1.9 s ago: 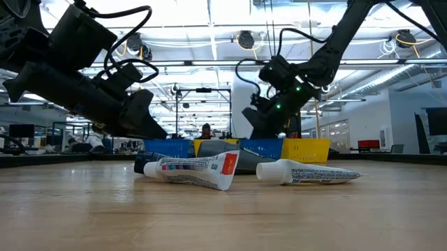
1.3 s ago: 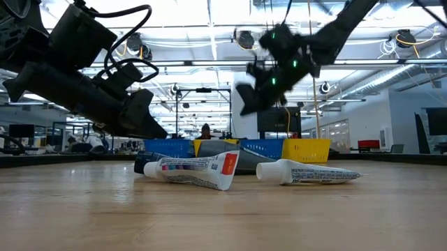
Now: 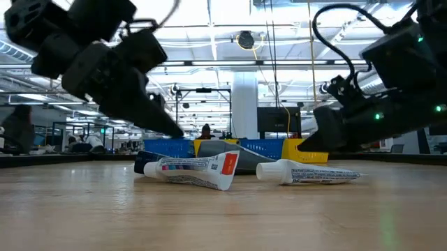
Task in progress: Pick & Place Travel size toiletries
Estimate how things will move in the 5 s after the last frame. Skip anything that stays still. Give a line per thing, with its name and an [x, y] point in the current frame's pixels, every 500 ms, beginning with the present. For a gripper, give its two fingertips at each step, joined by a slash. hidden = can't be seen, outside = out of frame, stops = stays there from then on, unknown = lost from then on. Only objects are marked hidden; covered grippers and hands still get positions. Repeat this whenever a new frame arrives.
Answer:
dark blue tube: [158, 163] [158, 163] [158, 163] [158, 163] [155, 163] [144, 155] [159, 116] [172, 123] hidden hidden hidden
robot's left gripper: [183, 135]/[173, 130] [168, 154]/[163, 152] [166, 159]/[161, 161] [166, 162]/[161, 166] [163, 171]/[160, 173] [125, 165]/[125, 167] [154, 119]/[161, 117] [168, 121]/[176, 119] [169, 139]/[178, 138] [158, 140]/[167, 141] [159, 146]/[170, 147]
robot's right gripper: [302, 146]/[302, 146] [295, 156]/[295, 156] stops

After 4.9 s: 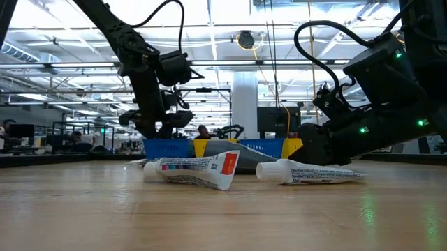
robot's left gripper: [160, 146]/[169, 147] [167, 142]/[183, 141] [168, 113]/[182, 112] [161, 122]/[169, 114] [143, 141]/[151, 133] [138, 132]/[147, 123] [162, 146]/[171, 141] [184, 153]/[196, 150] [199, 169]/[212, 166] [205, 165]/[216, 162] [167, 128]/[181, 131]
robot's right gripper: [295, 157]/[295, 157] [295, 157]/[295, 157] [294, 159]/[294, 159] [293, 161]/[293, 161] [268, 151]/[268, 152] [270, 111]/[274, 112] [290, 131]/[287, 131] [278, 158]/[266, 143] [261, 169]/[249, 151] [255, 156]/[253, 153] [253, 114]/[254, 114]

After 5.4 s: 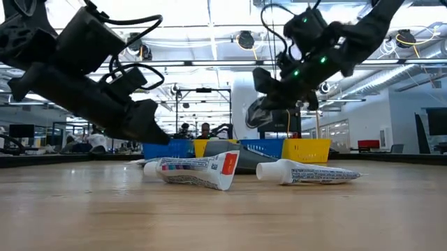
plastic-wrapped black disc: [259, 114] [253, 128] [257, 130] [270, 124] [271, 126] [271, 127] hidden hidden hidden hidden hidden
robot's right gripper: [264, 105]/[266, 106] [258, 123]/[261, 124] [255, 119]/[262, 124] [260, 108]/[271, 112] [261, 113]/[265, 113] [266, 134]/[266, 134] [262, 138]/[262, 138] [256, 130]/[256, 130] [254, 102]/[255, 102] [273, 122]/[270, 132] [252, 164]/[249, 164]

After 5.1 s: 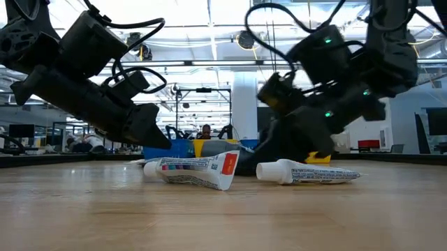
gray tube: [233, 158] [229, 140] [225, 123] hidden hidden hidden hidden hidden hidden hidden hidden
white toothpaste tube: [307, 172] [307, 172] [307, 172] [307, 172] [307, 172] [307, 172] [307, 172] [307, 172] [306, 167] [299, 140] [291, 113]
robot's right gripper: [243, 168]/[241, 167] [218, 136]/[225, 138] [212, 111]/[223, 112] [218, 134]/[228, 137] [215, 131]/[228, 135] [209, 119]/[220, 119] [234, 107]/[238, 109] [322, 115]/[296, 133] [322, 172]/[297, 173] [319, 182]/[303, 177] [270, 105]/[271, 104]

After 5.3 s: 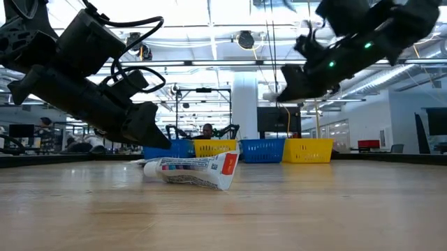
white toothpaste tube: [287, 97] [301, 126] hidden hidden hidden hidden hidden hidden hidden hidden hidden
plastic-wrapped black disc: [154, 163] [154, 163] [154, 163] [154, 163] [154, 163] [154, 163] [154, 163] [165, 164] [198, 138] [212, 128] [213, 130]
robot's left gripper: [157, 145]/[171, 146] [157, 144]/[171, 146] [157, 145]/[171, 146] [157, 145]/[171, 146] [160, 140]/[173, 141] [163, 148]/[171, 155] [166, 161]/[168, 168] [177, 161]/[178, 161] [206, 104]/[206, 104] [205, 98]/[205, 98] [209, 103]/[209, 102]
robot's right gripper: [279, 96]/[284, 96] [300, 129]/[306, 129] [298, 133]/[306, 134] [275, 111]/[283, 113] [259, 106]/[263, 107] [263, 155]/[269, 156] [263, 157]/[269, 158] [263, 157]/[269, 158] [254, 158]/[259, 158] [226, 131]/[232, 135] [227, 123]/[228, 124]

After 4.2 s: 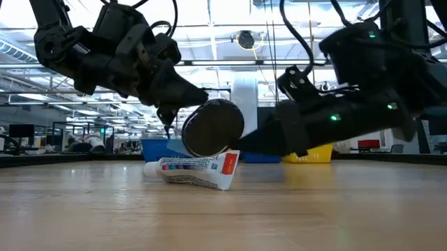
plastic-wrapped black disc: [212, 128] [212, 128] [214, 132] [249, 114] [264, 118] [263, 131] hidden hidden hidden hidden hidden
robot's left gripper: [206, 100]/[206, 99] [206, 100]/[206, 99] [209, 105]/[208, 101] [192, 140]/[195, 131] [182, 147]/[192, 149] [183, 155]/[191, 158] stops
robot's right gripper: [238, 147]/[247, 147] [225, 121]/[229, 125] [232, 126]/[233, 127] [262, 104]/[263, 104] [263, 108]/[264, 108] [263, 128]/[264, 128] [260, 130]/[264, 131] [262, 117]/[269, 116] [266, 135]/[266, 135] [260, 124]/[260, 124] [237, 99]/[237, 99]

